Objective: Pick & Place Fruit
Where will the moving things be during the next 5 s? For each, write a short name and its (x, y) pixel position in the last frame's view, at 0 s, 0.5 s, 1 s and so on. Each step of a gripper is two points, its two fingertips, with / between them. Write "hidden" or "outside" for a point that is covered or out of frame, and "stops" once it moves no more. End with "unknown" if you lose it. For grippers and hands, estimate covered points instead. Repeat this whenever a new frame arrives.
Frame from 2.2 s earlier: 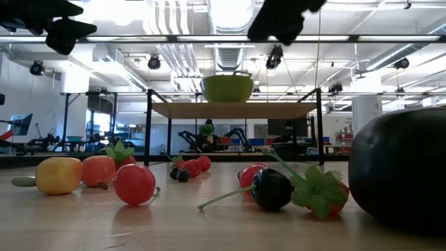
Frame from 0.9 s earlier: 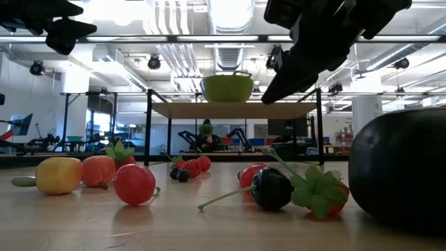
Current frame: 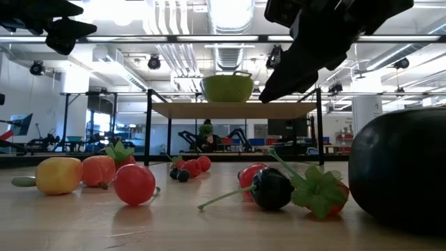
red raspberry: (252, 175) (252, 175) (252, 175) (270, 175) (277, 174) stops
robot's right gripper: (267, 90)/(261, 101) (258, 127)/(250, 135) (233, 174)/(228, 170) (242, 183)/(240, 178) (251, 190)/(249, 183) (256, 189)/(255, 185) (256, 188)/(256, 187) (256, 176)/(256, 175) (242, 121)/(242, 121) (240, 106)/(240, 107) (227, 63)/(227, 64)

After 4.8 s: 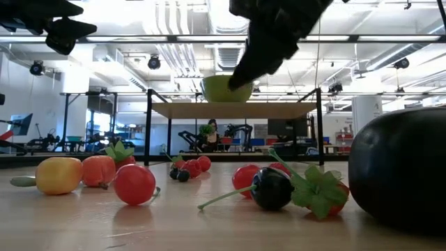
robot's right gripper: (230, 87)/(230, 88) (222, 44)/(222, 46) (218, 37)/(218, 38) (232, 62)/(233, 63) (235, 68)/(237, 69) (232, 67)/(239, 71) (228, 51)/(234, 56) (239, 52)/(241, 58) (291, 60)/(283, 70) (293, 129)/(274, 132) (277, 177)/(263, 168)

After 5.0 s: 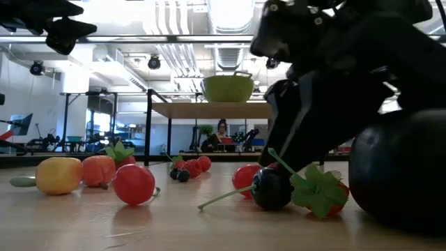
red cherry: (249, 181) (249, 181) (247, 181) (245, 180) (242, 180) (242, 181) (236, 179) (217, 141) (215, 92) (217, 42) (228, 58)
red raspberry: (278, 174) (277, 174) (273, 174) (269, 174) (266, 174) (258, 175) (253, 175) stops
robot's right gripper: (277, 177)/(263, 168) (283, 196)/(273, 188) (277, 193)/(271, 188) (286, 198)/(274, 190) (296, 202)/(286, 195) (289, 197)/(284, 194) (278, 192)/(278, 192) (253, 150)/(253, 150) (237, 61)/(237, 61) (232, 43)/(232, 43) (245, 65)/(245, 65)

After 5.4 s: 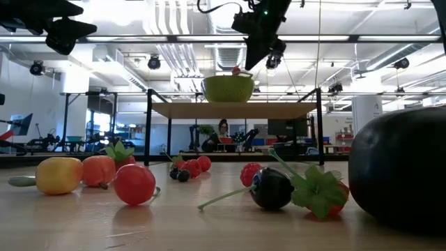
robot's right gripper: (248, 70)/(248, 70) (243, 64)/(248, 66) (235, 27)/(239, 32) outside (265, 5)/(252, 29) (261, 64)/(250, 77) (262, 96)/(252, 105) (246, 120)/(238, 123) (247, 179)/(241, 167) (255, 200)/(248, 188) (254, 194)/(250, 187)

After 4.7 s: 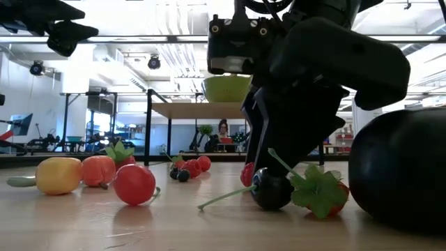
red raspberry: (252, 175) (252, 175) (229, 84) (225, 23) (233, 54) hidden hidden hidden hidden hidden hidden
robot's right gripper: (254, 201)/(248, 190) (253, 192)/(250, 187) (233, 115)/(229, 116) (219, 7)/(220, 12) (230, 57)/(233, 59) (232, 71)/(238, 73) (220, 43)/(228, 52) (219, 0)/(220, 15) outside outside outside

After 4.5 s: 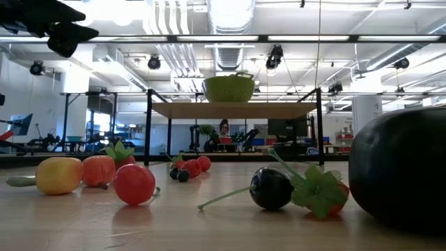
strawberry with green leaves: (321, 193) (321, 193) (321, 193) (315, 165) (309, 137) hidden (239, 16) (238, 46) (239, 62) (238, 70) (238, 73)
robot's right gripper: outside outside (285, 164)/(251, 158) (272, 172)/(262, 169) (264, 60)/(264, 60) outside (219, 9)/(219, 9) (226, 45)/(226, 45) (232, 56)/(232, 56) (231, 60)/(231, 60) (229, 62)/(231, 63)

